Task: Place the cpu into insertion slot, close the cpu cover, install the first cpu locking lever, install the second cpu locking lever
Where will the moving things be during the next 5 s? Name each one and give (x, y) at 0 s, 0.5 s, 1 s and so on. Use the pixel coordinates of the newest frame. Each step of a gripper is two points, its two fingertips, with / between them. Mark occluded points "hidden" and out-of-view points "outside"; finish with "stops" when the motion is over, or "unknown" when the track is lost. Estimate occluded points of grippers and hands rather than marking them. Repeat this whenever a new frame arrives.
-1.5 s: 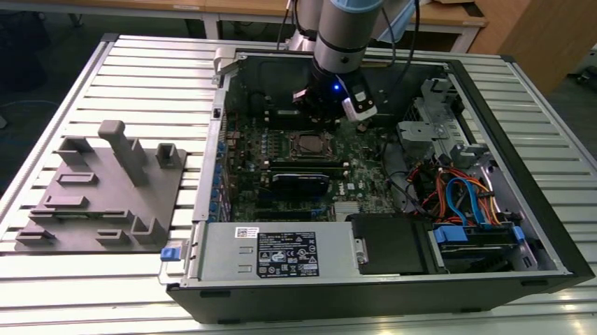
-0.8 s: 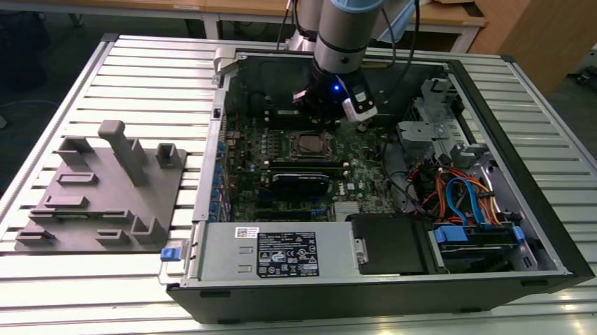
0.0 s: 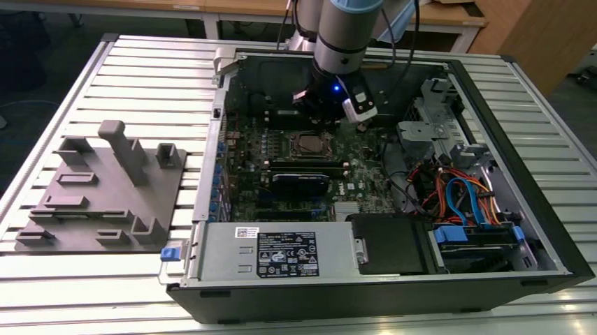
gripper: (317, 134)/(317, 134) (317, 135)/(316, 135) (317, 135)/(316, 135) (317, 134)/(317, 134) (317, 132)/(317, 132) (315, 131)/(315, 131) (312, 130)/(312, 130) (311, 127)/(311, 127) (310, 125)/(310, 125) (307, 124)/(307, 124) (302, 123)/(302, 123)

